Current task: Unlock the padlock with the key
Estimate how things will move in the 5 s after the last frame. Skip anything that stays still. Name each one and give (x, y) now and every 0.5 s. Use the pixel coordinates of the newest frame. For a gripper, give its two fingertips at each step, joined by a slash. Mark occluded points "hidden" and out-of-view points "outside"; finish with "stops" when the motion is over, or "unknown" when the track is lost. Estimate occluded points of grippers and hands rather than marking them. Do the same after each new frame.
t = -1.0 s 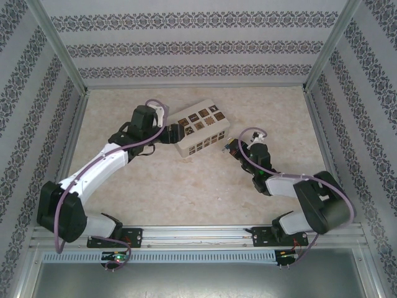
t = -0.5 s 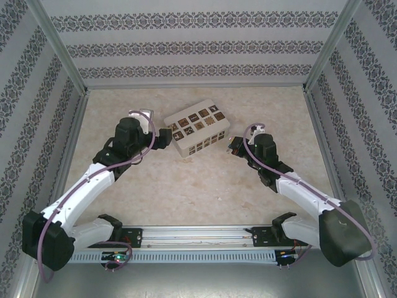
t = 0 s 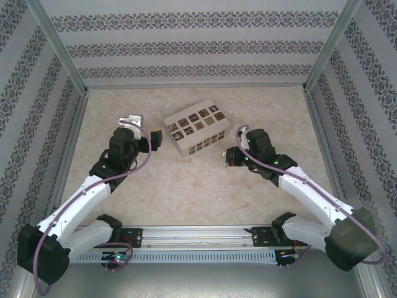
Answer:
small blue padlock with key: (226, 159) (226, 176) (222, 184) (220, 188) (220, 190) stops
robot's left gripper: (133, 127)/(157, 130) (129, 126)/(153, 128) (127, 128)/(151, 129) (127, 128)/(151, 130) (127, 128)/(151, 130) (127, 128)/(151, 130) (127, 128)/(151, 130) (127, 128)/(152, 130) (127, 128)/(152, 130) (122, 128)/(147, 128) (111, 133)/(135, 127)
robot's right gripper: (227, 153)/(227, 153) (225, 171)/(225, 171) (220, 178)/(220, 178) (219, 184)/(219, 184) (217, 186)/(217, 186) (217, 187)/(217, 187) (217, 187)/(219, 187) (217, 187)/(221, 187) (216, 180)/(223, 179) (225, 156)/(238, 155) (244, 137)/(268, 137)

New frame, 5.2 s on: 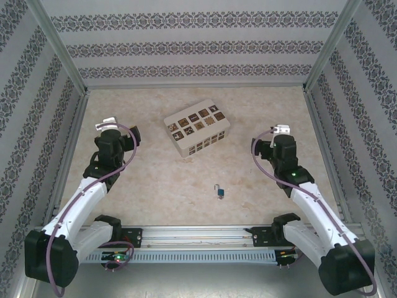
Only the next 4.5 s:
robot's left gripper: (108, 135)/(131, 129) (103, 137)/(126, 130) (103, 138)/(125, 131) (103, 141)/(125, 134) (101, 144)/(123, 136) (98, 148)/(121, 141) (100, 147)/(122, 143) (105, 142)/(127, 140) (111, 140)/(133, 138) (116, 139)/(137, 138)
robot's right gripper: (258, 139)/(282, 141) (269, 146)/(292, 150) (265, 144)/(286, 146) (261, 135)/(282, 136) (256, 137)/(277, 137) stops

